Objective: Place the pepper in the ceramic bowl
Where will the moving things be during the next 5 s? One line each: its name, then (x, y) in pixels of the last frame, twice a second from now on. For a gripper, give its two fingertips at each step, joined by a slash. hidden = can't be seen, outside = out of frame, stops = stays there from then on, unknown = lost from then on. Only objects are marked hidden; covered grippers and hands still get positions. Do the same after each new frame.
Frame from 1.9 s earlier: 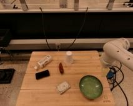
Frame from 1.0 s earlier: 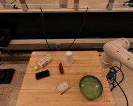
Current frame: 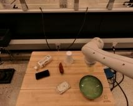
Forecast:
robot's right gripper: (90, 74)/(85, 61) (85, 74)/(78, 61) (80, 74)/(72, 63) (77, 75)/(67, 64) (74, 75)/(65, 66) (72, 75)/(62, 66) (71, 75)/(61, 67) (71, 75)/(60, 67) (70, 74)/(59, 67) (70, 73)/(59, 66) (69, 73)/(58, 66)

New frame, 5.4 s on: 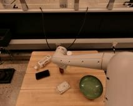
robot's right gripper: (69, 73)/(58, 66) (69, 72)/(57, 66) (68, 71)/(56, 66) (67, 71)/(55, 66) (66, 70)/(54, 66) (65, 70)/(53, 66) (65, 70)/(52, 67) (64, 70)/(51, 68) (64, 70)/(52, 68) (64, 70)/(52, 69) (65, 71)/(52, 70)

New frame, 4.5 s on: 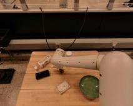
red pepper: (61, 68) (61, 68) (61, 68) (61, 68) (61, 68) (61, 68) (61, 67) (63, 67) (66, 67) (70, 67) (75, 68)
robot's right gripper: (64, 70)/(52, 69) (65, 71)/(52, 70) (65, 71)/(52, 70) (65, 71)/(53, 70) (65, 71)/(54, 70) (63, 71)/(56, 71) (61, 71)/(60, 71) (63, 70)/(62, 70) (66, 70)/(64, 69) (70, 70)/(68, 70) (75, 71)/(73, 71)

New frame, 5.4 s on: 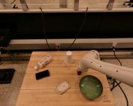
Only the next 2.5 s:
red pepper: (80, 70) (83, 73) (85, 74) (86, 75) stops
robot's right gripper: (79, 73)/(77, 73) (83, 76)/(81, 75) (84, 77)/(83, 77) (85, 78)/(83, 77) stops

